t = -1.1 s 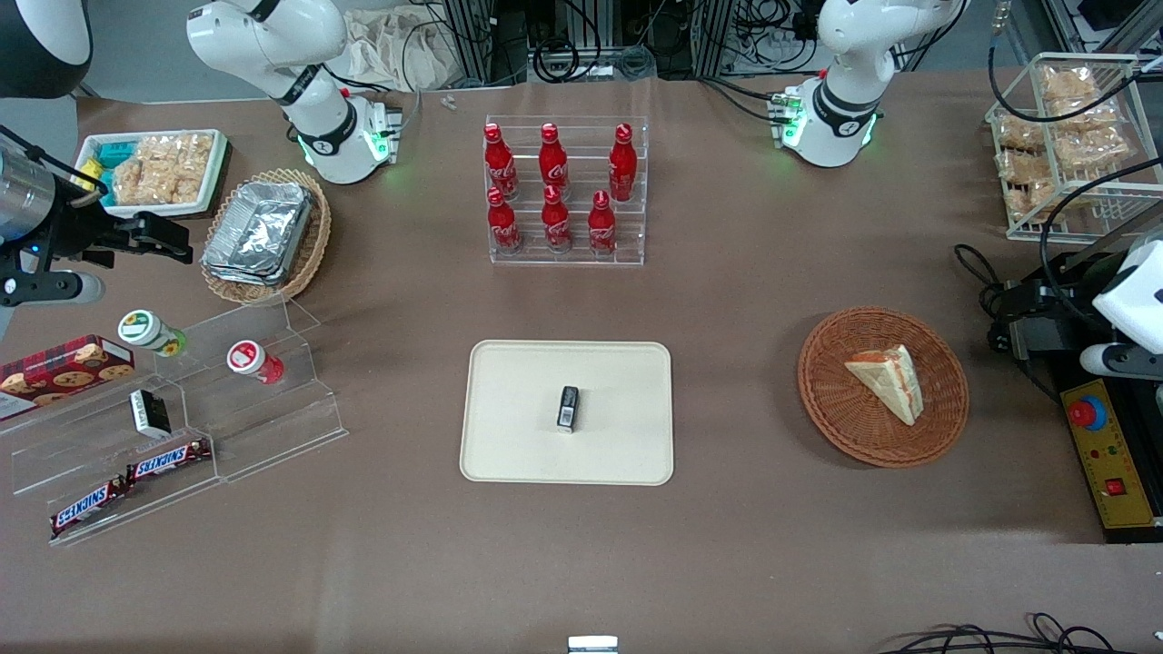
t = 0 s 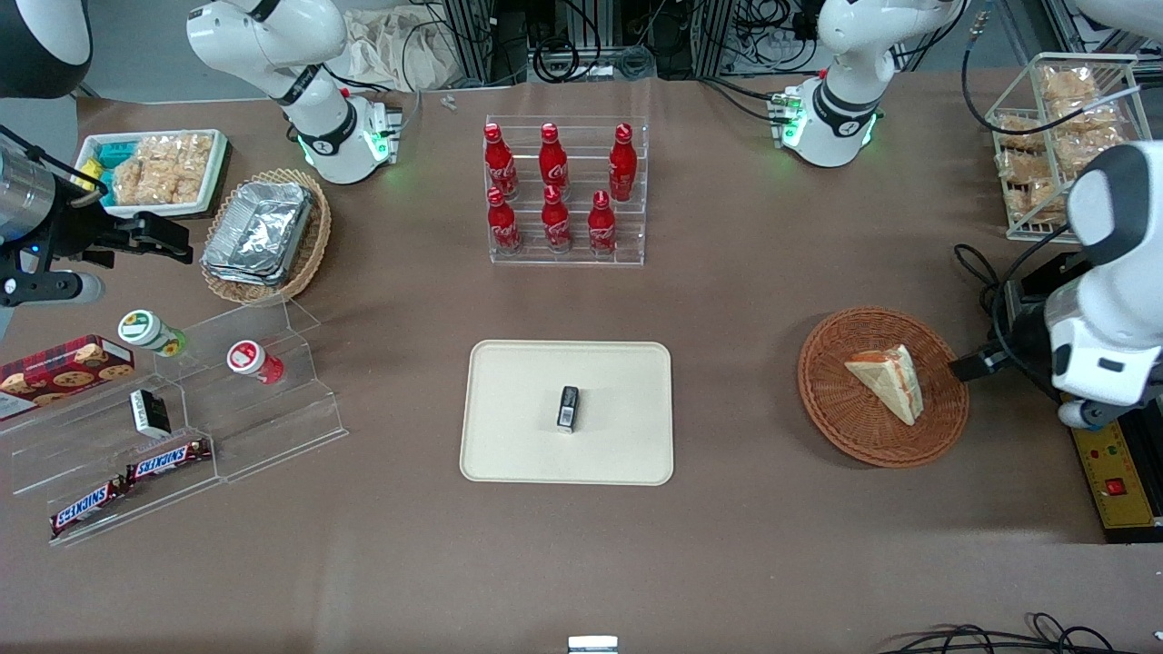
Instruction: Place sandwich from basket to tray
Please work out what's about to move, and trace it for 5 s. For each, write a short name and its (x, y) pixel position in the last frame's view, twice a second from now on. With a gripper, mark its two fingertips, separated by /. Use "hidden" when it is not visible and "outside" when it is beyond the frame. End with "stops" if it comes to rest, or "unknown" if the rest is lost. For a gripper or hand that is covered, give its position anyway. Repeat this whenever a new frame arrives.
triangular sandwich: (887, 381) (887, 381) (887, 381) (887, 381) (890, 381) (912, 388) (948, 386) (824, 409) (690, 431) (647, 423) hidden
gripper: (960, 382)/(1012, 353) (909, 390)/(944, 355) (894, 380)/(927, 346) (886, 382)/(918, 349) (889, 383)/(907, 364) (909, 386)/(918, 378) (955, 383)/(964, 374) (837, 388)/(849, 383) (684, 423)/(695, 421) (649, 425)/(659, 422) (632, 415)/(650, 412)

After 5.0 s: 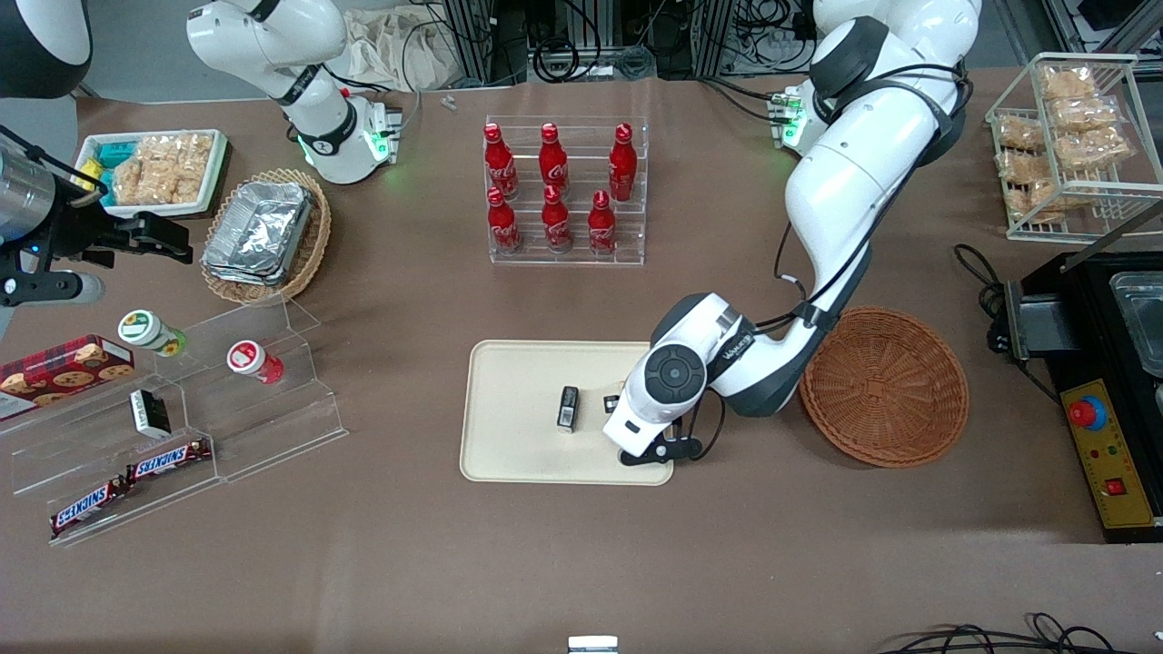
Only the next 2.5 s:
gripper: (633, 415)/(649, 412) (628, 423)/(677, 414) (712, 418)/(766, 402) (771, 373)/(829, 353) (850, 367)/(908, 345) (934, 312)/(999, 299)

